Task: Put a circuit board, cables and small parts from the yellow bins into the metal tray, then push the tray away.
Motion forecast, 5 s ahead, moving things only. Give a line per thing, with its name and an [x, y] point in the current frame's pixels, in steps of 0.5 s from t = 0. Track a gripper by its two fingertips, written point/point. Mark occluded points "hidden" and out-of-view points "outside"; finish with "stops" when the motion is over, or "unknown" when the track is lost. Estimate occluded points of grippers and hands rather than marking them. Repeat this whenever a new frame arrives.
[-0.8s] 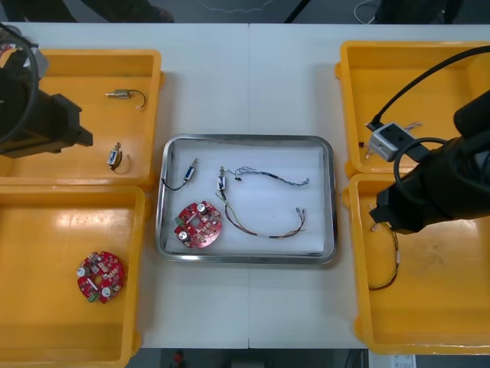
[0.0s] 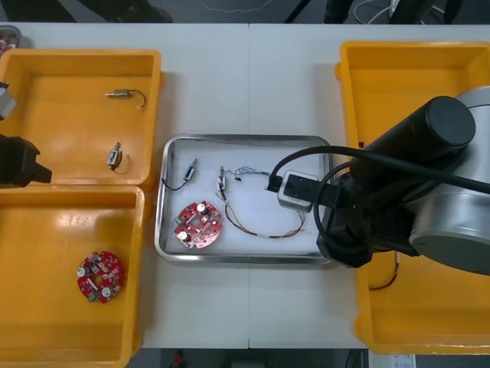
metal tray: [246, 199] [246, 199] [246, 199] [246, 199] [246, 199] [245, 196] [242, 186] [243, 169] [242, 148] [244, 133] [249, 119]
round red circuit board: [198, 225] [198, 225] [198, 225] [198, 225] [198, 225] [198, 221] [196, 212] [198, 195] [197, 172] [199, 157] [205, 142]
small solenoid with black lead: [186, 174] [186, 174] [186, 174] [186, 174] [186, 174] [186, 171] [183, 164] [183, 149] [183, 129] [187, 114] [194, 100]
small solenoid with black lead: [221, 183] [221, 183] [221, 183] [221, 183] [221, 183] [221, 180] [218, 172] [219, 156] [219, 135] [221, 121] [228, 107]
blue twisted cable: [266, 176] [266, 176] [266, 176] [266, 176] [266, 176] [266, 173] [262, 163] [263, 147] [261, 127] [262, 114] [269, 101]
multicoloured wire harness: [260, 225] [260, 225] [260, 225] [260, 225] [260, 225] [260, 222] [257, 212] [258, 194] [257, 172] [259, 157] [264, 142]
robot's left gripper: [51, 178]/[23, 180] [43, 191]/[15, 193] [34, 206]/[5, 208] stops
robot's right gripper: [323, 238]/[332, 209] [274, 254]/[277, 224] [254, 260]/[256, 232] [248, 268]/[249, 241] [246, 271]/[246, 245] [247, 258]/[247, 248] [244, 249]/[244, 241] [248, 224]/[248, 217] [244, 200]/[244, 193] [243, 182]/[243, 176] [249, 169]/[249, 163]

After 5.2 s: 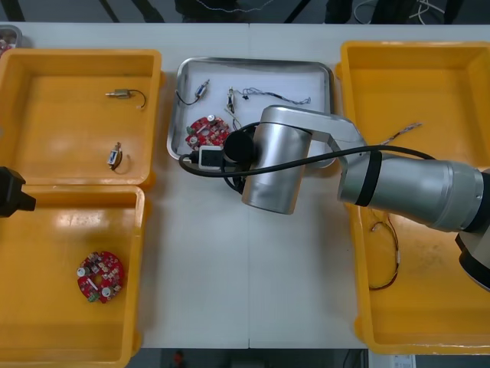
metal tray: [251, 112] [249, 102] [250, 95] [252, 92] [250, 93] stops
round red circuit board: [208, 134] [208, 125] [210, 119] [211, 114] [209, 115] [206, 115] stops
small solenoid with black lead: [198, 93] [194, 86] [195, 79] [199, 74] [197, 75] stops
small solenoid with black lead: [230, 100] [228, 91] [229, 85] [232, 81] [230, 82] [228, 82] stops
blue twisted cable: [271, 95] [267, 84] [269, 78] [272, 76] [270, 76] [268, 77] stops
multicoloured wire harness: [266, 136] [265, 125] [266, 118] [268, 116] [266, 116] stops
robot's right gripper: [250, 162]/[251, 156] [253, 148]/[252, 142] [254, 141]/[254, 135] [253, 141]/[253, 135] [247, 143]/[247, 137] [247, 157]/[249, 134] [252, 167]/[257, 141] [292, 161]/[308, 138] [339, 161]/[364, 148] [408, 170]/[436, 166] [450, 190]/[479, 189]

